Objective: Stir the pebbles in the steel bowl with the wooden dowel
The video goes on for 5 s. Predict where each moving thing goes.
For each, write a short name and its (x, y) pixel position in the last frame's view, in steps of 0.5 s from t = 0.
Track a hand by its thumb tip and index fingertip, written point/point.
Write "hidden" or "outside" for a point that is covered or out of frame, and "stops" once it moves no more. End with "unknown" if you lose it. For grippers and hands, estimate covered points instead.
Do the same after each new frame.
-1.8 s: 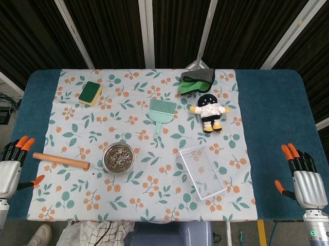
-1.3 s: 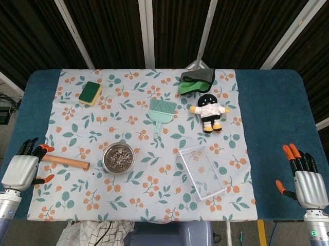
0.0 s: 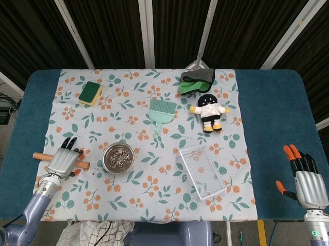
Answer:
wooden dowel: (61, 160) (61, 161) (60, 170) (65, 163) (75, 146) (86, 130) (94, 131) (108, 143) (109, 151) stops
left robot hand: (80, 170)/(83, 155) (81, 169)/(81, 158) (84, 169)/(82, 160) (86, 162)/(82, 154) (84, 147)/(79, 140) (86, 135)/(81, 127) (94, 136)/(89, 128) (106, 145)/(101, 137) (105, 151)/(101, 144) (105, 151)/(101, 143) (107, 149)/(103, 142)

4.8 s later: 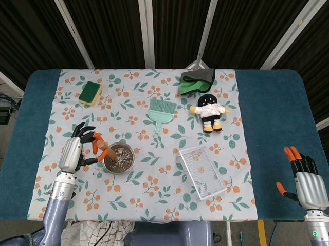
wooden dowel: (107, 151) (108, 151) (112, 150) (110, 151) (110, 152) (109, 148) (99, 140) (72, 130) (39, 127) (45, 137) (62, 138)
left robot hand: (107, 149)/(103, 142) (108, 149)/(104, 142) (111, 149)/(107, 141) (110, 150)/(106, 142) (110, 151)/(106, 143) (107, 148)/(104, 140) (99, 141)/(95, 132) (72, 131)/(67, 123) (42, 129)/(36, 121) (50, 140)/(45, 133) (65, 142)/(63, 132)

